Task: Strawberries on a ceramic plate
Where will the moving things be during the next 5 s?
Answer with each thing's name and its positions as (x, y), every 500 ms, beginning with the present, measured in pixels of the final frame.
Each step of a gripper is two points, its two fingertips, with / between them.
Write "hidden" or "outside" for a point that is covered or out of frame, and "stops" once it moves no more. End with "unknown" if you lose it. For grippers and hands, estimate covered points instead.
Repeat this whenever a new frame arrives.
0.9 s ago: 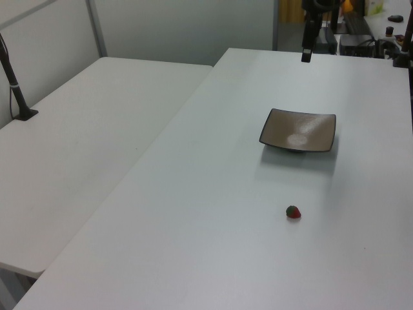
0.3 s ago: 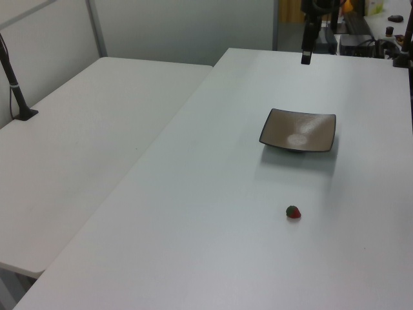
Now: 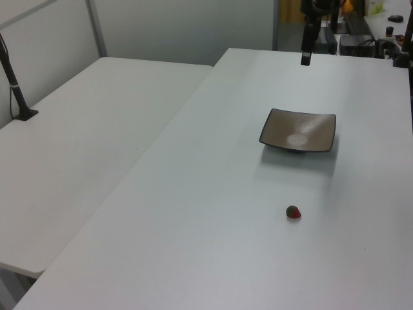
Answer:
red strawberry: (293, 212) (293, 212) (293, 212) (293, 212) (293, 212) (293, 212) (293, 212) (293, 212) (293, 213) (288, 206) (281, 157)
gripper: (310, 53)/(305, 65) (308, 58)/(304, 70) (306, 64)/(303, 77) (300, 88)/(301, 104) (294, 124)/(299, 142) (289, 154)/(293, 174) (294, 189)/(295, 212) (294, 202)/(296, 227) (294, 210)/(295, 224) (289, 208)/(289, 217) (281, 160)/(280, 168)

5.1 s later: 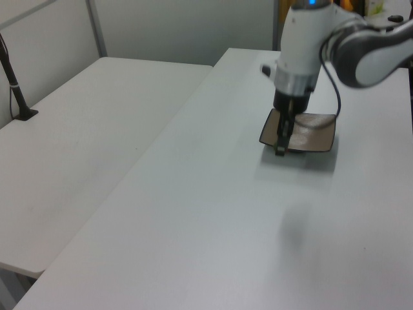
red strawberry: (280, 148) (293, 100) (298, 74) (299, 76) (294, 98) (291, 119) (295, 132) (305, 138) (298, 138) stops
gripper: (281, 148)/(280, 155) (294, 102)/(293, 107) (300, 71)/(299, 76) (300, 77)/(299, 81) (295, 101)/(294, 106) (291, 120)/(290, 125) (292, 132)/(292, 137) (293, 130)/(292, 140) (288, 102)/(282, 115) (305, 59)/(299, 70) (318, 42)/(312, 52)

